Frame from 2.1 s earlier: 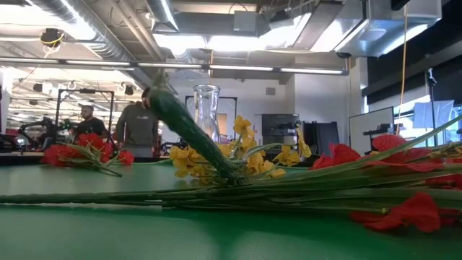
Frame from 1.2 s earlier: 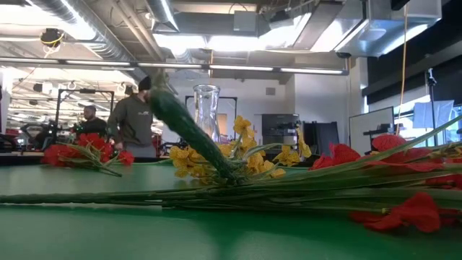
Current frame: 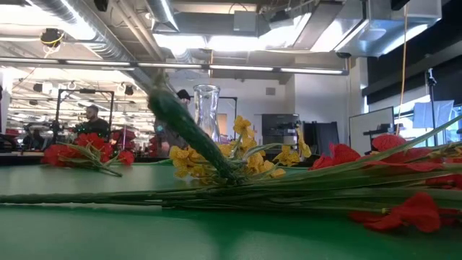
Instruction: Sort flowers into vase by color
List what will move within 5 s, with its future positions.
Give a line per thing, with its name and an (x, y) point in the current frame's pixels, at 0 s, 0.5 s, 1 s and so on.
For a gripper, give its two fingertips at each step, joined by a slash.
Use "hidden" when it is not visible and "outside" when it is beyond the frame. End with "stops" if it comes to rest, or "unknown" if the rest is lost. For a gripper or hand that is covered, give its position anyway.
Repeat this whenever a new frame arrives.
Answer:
robot's left gripper: outside outside outside (152, 1)/outside (98, 90)/(109, 83) (97, 101)/(110, 95) (98, 123)/(112, 122) (85, 143)/(100, 144) (88, 164)/(101, 167) (90, 162)/(100, 164) (110, 105)/(120, 101)

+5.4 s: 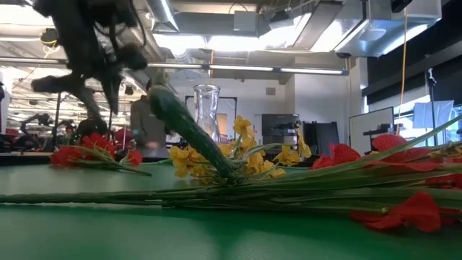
red flower bunch with long thin leaves: (97, 155) (97, 155) (97, 154) (120, 145) (152, 120) (175, 50) (192, 11) (199, 15) (204, 19) (209, 31) (214, 43)
robot's left gripper: (101, 123)/(115, 119) (112, 147)/(128, 141) (97, 167)/(115, 164) (101, 172)/(105, 172) (148, 108)/(148, 108) (171, 7)/(171, 7) outside outside (206, 29)/(206, 29) (203, 31)/(208, 24) (181, 18)/(188, 3)

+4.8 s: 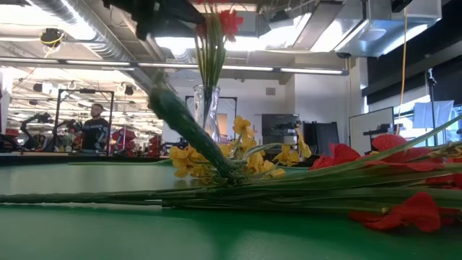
flower stem with broad leaves: hidden hidden hidden hidden hidden hidden (97, 45) (150, 18) (176, 22) (193, 31) (200, 38)
robot's left gripper: (196, 32)/(204, 20) (137, 6)/outside outside outside outside outside (38, 109)/(38, 108) outside outside outside outside
robot's right gripper: outside outside outside outside outside outside outside outside outside (376, 12)/(374, 14) (373, 18)/(371, 20)

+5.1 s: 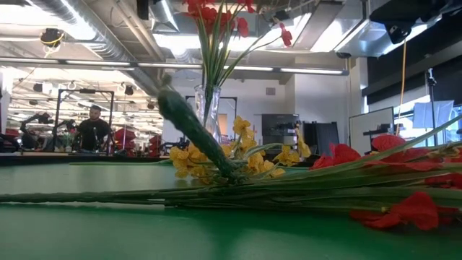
flower stem with broad leaves: (201, 40) (199, 43) (189, 42) (189, 45) (195, 50) (202, 55) stops
yellow flower bunch with thick stem: (223, 147) (223, 147) (223, 147) (223, 147) (223, 147) (223, 147) (223, 147) (222, 146) (218, 146) (214, 145) (212, 144)
robot's left gripper: outside (208, 19)/(209, 17) (193, 42)/(198, 33) outside outside outside outside outside outside outside outside
robot's right gripper: (372, 18)/(371, 20) (371, 19)/(370, 21) (371, 19)/(370, 21) (360, 31)/(360, 32) (358, 71)/(359, 72) (349, 114)/(360, 117) (325, 147)/(344, 152) (324, 159)/(341, 164) (328, 166)/(335, 168) (316, 126)/(316, 126) (313, 9)/(313, 9)

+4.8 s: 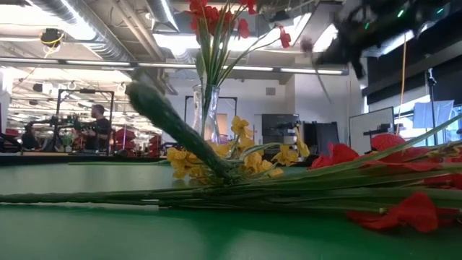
small pink flower on thin stem: (314, 63) hidden hidden hidden hidden hidden hidden hidden (178, 25) (188, 40) (198, 54)
robot's left gripper: outside outside outside outside outside outside outside outside outside (196, 3)/(196, 3) (204, 18)/(204, 18)
robot's right gripper: (313, 61)/(313, 61) outside outside outside outside outside outside outside outside outside outside

